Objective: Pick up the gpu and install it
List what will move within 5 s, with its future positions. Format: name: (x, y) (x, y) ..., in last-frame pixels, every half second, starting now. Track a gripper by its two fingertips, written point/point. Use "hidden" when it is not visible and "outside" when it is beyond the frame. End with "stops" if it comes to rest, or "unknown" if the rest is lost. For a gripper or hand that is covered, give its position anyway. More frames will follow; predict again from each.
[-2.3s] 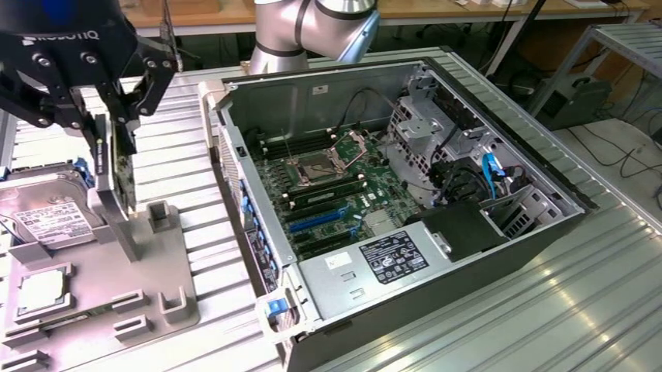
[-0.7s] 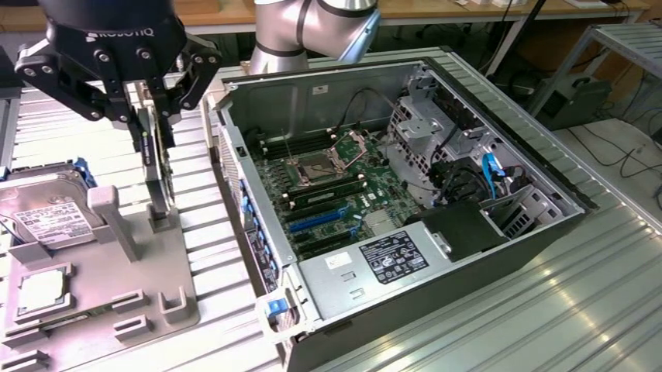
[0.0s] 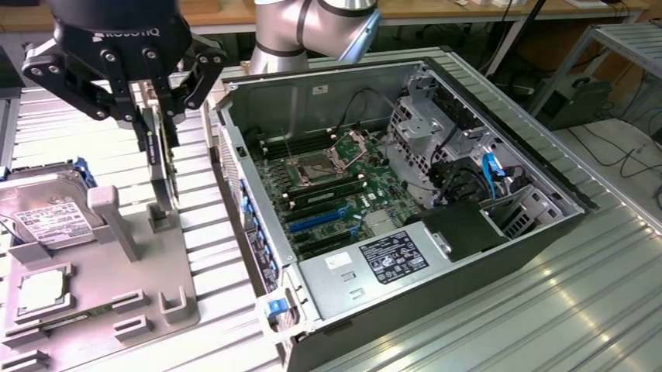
graphics card with fan: (159, 148) (170, 146) (180, 144) (186, 143) (193, 142) (202, 140) (214, 138) (226, 136) (233, 134) (241, 133) (248, 131)
gripper: (173, 141)/(152, 144) (180, 140)/(160, 143) (191, 139)/(171, 142) (197, 138)/(178, 141) (204, 137)/(184, 140) (211, 136)/(192, 139) (222, 134)/(203, 137) (234, 132)/(215, 134) (240, 131)/(222, 133) (249, 129)/(231, 132) (256, 128)/(239, 130)

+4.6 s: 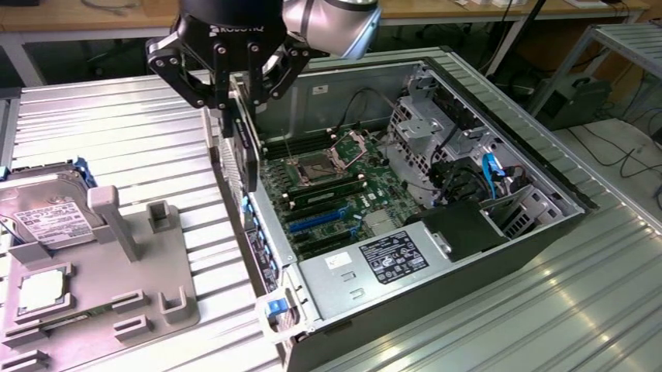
graphics card with fan: (242, 132) (249, 131) (257, 130) (265, 128) (271, 127) (275, 126) (278, 125) (281, 125) (285, 124) (307, 120) (331, 115)
gripper: (251, 129)/(233, 131) (257, 128)/(240, 130) (262, 127)/(244, 129) (269, 125)/(252, 128) (273, 124)/(257, 127) (277, 124)/(260, 127) (280, 123)/(264, 126) (283, 123)/(267, 126) (287, 122)/(271, 125) (306, 118)/(291, 122) (328, 115)/(315, 119)

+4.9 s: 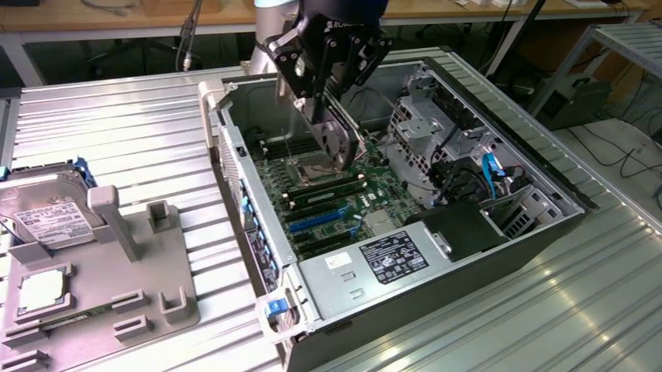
graphics card with fan: (327, 116) (348, 113) (352, 112) (355, 111) (358, 110) (361, 110) (364, 109) (367, 109) (369, 108) stops
gripper: (323, 116)/(309, 119) (348, 112)/(335, 115) (351, 111)/(339, 114) (355, 111)/(342, 114) (359, 110)/(346, 113) (363, 109)/(350, 112) (365, 109)/(352, 112) (367, 109)/(354, 112) (369, 108)/(357, 112) stops

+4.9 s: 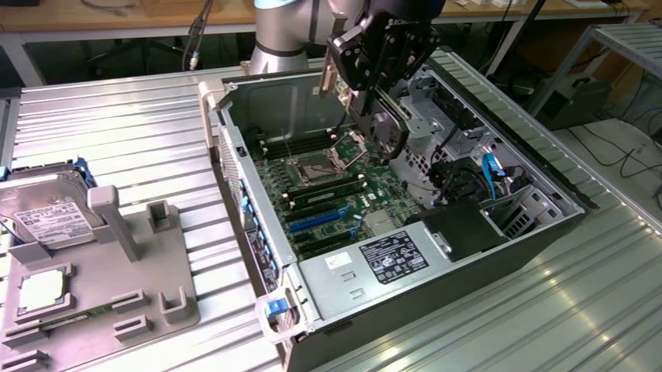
graphics card with fan: (372, 107) (378, 106) (382, 105) (385, 105) stops
gripper: (373, 108)/(361, 111) (378, 107)/(366, 110) (384, 106)/(373, 109) (390, 105)/(378, 108) stops

